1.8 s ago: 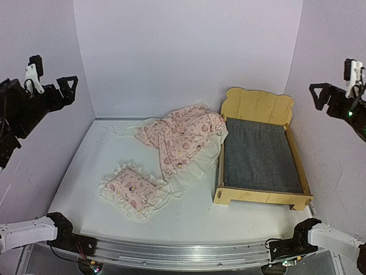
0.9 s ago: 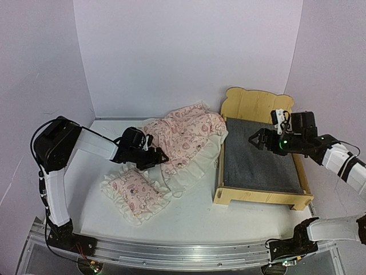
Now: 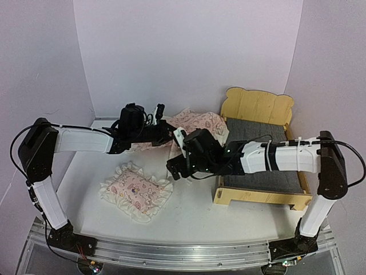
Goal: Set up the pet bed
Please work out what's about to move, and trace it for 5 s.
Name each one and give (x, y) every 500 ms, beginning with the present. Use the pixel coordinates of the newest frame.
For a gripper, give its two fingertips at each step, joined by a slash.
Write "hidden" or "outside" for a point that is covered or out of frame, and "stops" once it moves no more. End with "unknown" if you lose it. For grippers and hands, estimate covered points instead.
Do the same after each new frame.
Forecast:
pink ruffled blanket with ties: (184, 144) (181, 149) (177, 152) (176, 152) (178, 153) (178, 154) (207, 133) (262, 118) (269, 123) (267, 126) (265, 141)
robot's left gripper: (181, 134)/(182, 133) (179, 138)/(181, 137) (126, 139)/(142, 135) (126, 142)/(142, 136) (126, 157)/(142, 152) (121, 148)/(137, 141) (111, 141)/(128, 134) (114, 135)/(131, 129) (117, 134)/(133, 129) (122, 130)/(139, 127) (136, 129)/(149, 126)
robot's right gripper: (167, 167)/(189, 156) (178, 145)/(186, 143) (200, 129)/(206, 127) (171, 128)/(192, 122) (173, 144)/(190, 136) (176, 146)/(176, 146) (190, 89)/(190, 89) (273, 65)/(273, 65) (271, 88)/(271, 88) (276, 86)/(276, 86) (277, 124)/(289, 112)

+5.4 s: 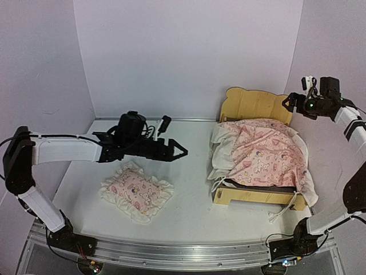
pink ruffled blanket with ties: (263, 156) (263, 156) (263, 156) (260, 157) (250, 158) (241, 159) (229, 159) (214, 157) (205, 156) stops
small pink ruffled pillow: (136, 191) (136, 191) (136, 191) (136, 191) (136, 191) (136, 191) (134, 190) (129, 189) (121, 188) (107, 187) (93, 187)
wooden pet bed frame: (260, 150) (260, 150) (260, 150) (257, 150) (248, 151) (239, 152) (227, 152) (212, 151) (202, 151) stops
robot's left gripper: (174, 153)/(188, 153) (216, 162)/(230, 161) (217, 163)/(230, 157) (221, 161)/(227, 153) (223, 163)/(228, 153) (216, 164)/(219, 156) (177, 165)/(181, 157) (165, 163)/(171, 156) (138, 157)/(149, 153) (109, 181)/(126, 173) (115, 160)/(132, 153)
robot's right gripper: (283, 103)/(299, 109) (260, 117)/(276, 123) (265, 108)/(281, 112) (263, 107)/(278, 112) (258, 104)/(272, 112) (253, 106)/(268, 113) (234, 128)/(251, 133) (258, 136)/(274, 145) (247, 146)/(260, 156) (246, 147)/(260, 155) (248, 135)/(261, 144)

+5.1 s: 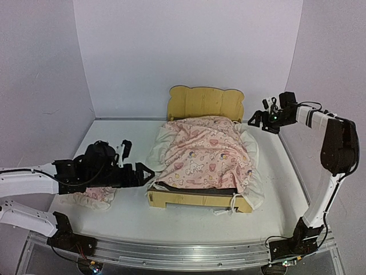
pink ruffled blanket with ties: (205, 156) (205, 156) (183, 155) (179, 149) (192, 141) (197, 143) (197, 143) (197, 143) (197, 143) (199, 143) (200, 144)
wooden pet bed frame: (202, 151) (202, 151) (188, 149) (188, 143) (205, 138) (210, 138) stops
robot's left gripper: (136, 177)/(153, 174) (160, 194)/(179, 197) (182, 195)/(198, 198) (158, 183)/(178, 185) (138, 159)/(159, 157) (142, 157)/(158, 155) (148, 167)/(158, 166) (150, 172)/(159, 171) (154, 178)/(159, 178) (150, 162)/(150, 162) (148, 170)/(162, 170)
robot's right gripper: (248, 123)/(262, 129) (236, 100)/(245, 96) (232, 104)/(233, 103) (244, 112)/(245, 111) (265, 127)/(272, 127) (269, 121)/(289, 123) (242, 153)/(254, 151) (242, 160)/(254, 158) (248, 155)/(248, 155) (268, 139)/(268, 139) (265, 140)/(265, 140)

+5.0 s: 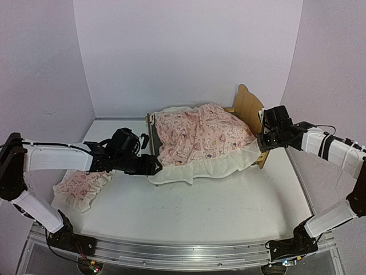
pink ruffled blanket with ties: (200, 144) (198, 143) (193, 144) (190, 144) stops
robot's left gripper: (147, 168)/(162, 168) (150, 172)/(152, 172) (139, 172)/(143, 173) (129, 149)/(145, 150) (188, 140)/(202, 152) (221, 140)/(234, 151) (229, 143)/(230, 143) (225, 141)/(226, 141) stops
robot's right gripper: (265, 140)/(265, 140) (265, 139)/(266, 139) (262, 141)/(263, 141) (238, 138)/(238, 138) (231, 137)/(231, 137) (230, 138)/(231, 138) (229, 139)/(231, 140) (247, 153)/(256, 154) (242, 163)/(250, 164) (249, 160)/(249, 160) (246, 166)/(249, 165)

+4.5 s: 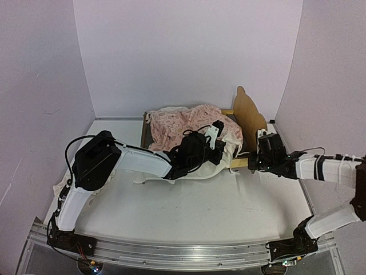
pink ruffled blanket with ties: (189, 143) (189, 143) (189, 143) (189, 143) (189, 143) (187, 144) (182, 145) (179, 145) (177, 143) stops
wooden pet bed frame: (204, 139) (204, 139) (204, 139) (204, 139) (204, 139) (202, 139) (197, 139) (193, 139) (189, 139) stops
robot's left gripper: (224, 144)/(224, 144) (224, 144)/(225, 144) (220, 140)/(220, 140) (220, 140)/(221, 140) (225, 143)/(225, 144) (231, 146)/(231, 146) (233, 152)/(233, 152) (213, 140)/(226, 151) (214, 177)/(225, 192) (213, 184)/(218, 188) (213, 171)/(217, 172)
robot's right gripper: (252, 158)/(253, 158) (238, 171)/(243, 170) (236, 175)/(251, 170) (247, 160)/(264, 156) (251, 143)/(271, 142) (252, 134)/(262, 133) (253, 133)/(255, 133) (250, 134)/(252, 134) (247, 131)/(249, 132) stops

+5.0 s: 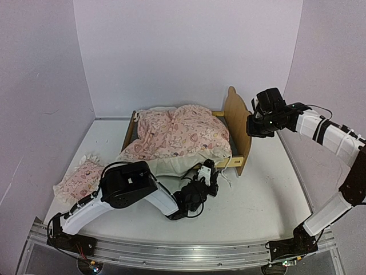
robot's left gripper: (213, 171)/(217, 172) (217, 169)/(219, 170) (228, 177)/(229, 178) (245, 173)/(245, 173) (251, 176)/(251, 176) (241, 190)/(241, 190) (237, 191)/(237, 192) (232, 191)/(232, 191) (231, 187)/(231, 187) stops
robot's right gripper: (247, 130)/(249, 130) (247, 130)/(249, 130) (247, 130)/(249, 130) (244, 132)/(246, 132) (243, 134)/(245, 135) (241, 137)/(245, 137) (250, 159)/(265, 161) (240, 187)/(245, 189) (236, 181)/(242, 184) (230, 192)/(235, 193) (233, 189)/(234, 189)

